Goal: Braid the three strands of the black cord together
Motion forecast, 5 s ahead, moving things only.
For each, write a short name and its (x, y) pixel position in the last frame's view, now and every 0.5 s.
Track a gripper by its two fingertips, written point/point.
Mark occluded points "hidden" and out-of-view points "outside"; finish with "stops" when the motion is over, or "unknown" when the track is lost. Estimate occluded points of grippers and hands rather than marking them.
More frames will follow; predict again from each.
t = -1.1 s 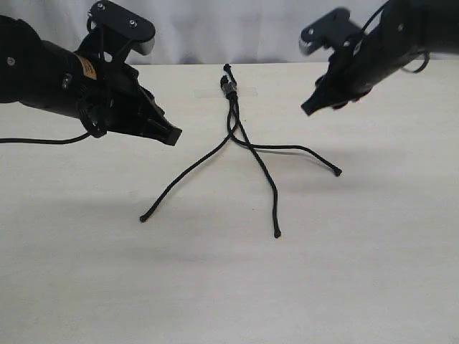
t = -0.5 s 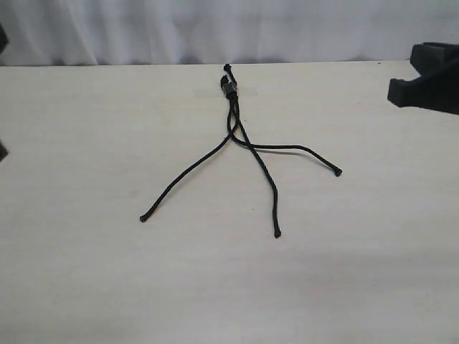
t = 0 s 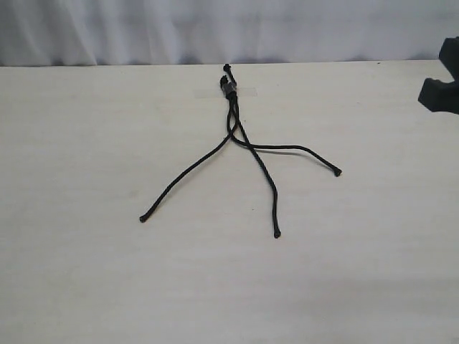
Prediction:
robot's right gripper: (447, 49)/(451, 49) (448, 48)/(452, 48) (448, 48)/(452, 48) (448, 48)/(453, 47) (449, 47)/(453, 47) (449, 47)/(453, 47) outside outside outside outside outside

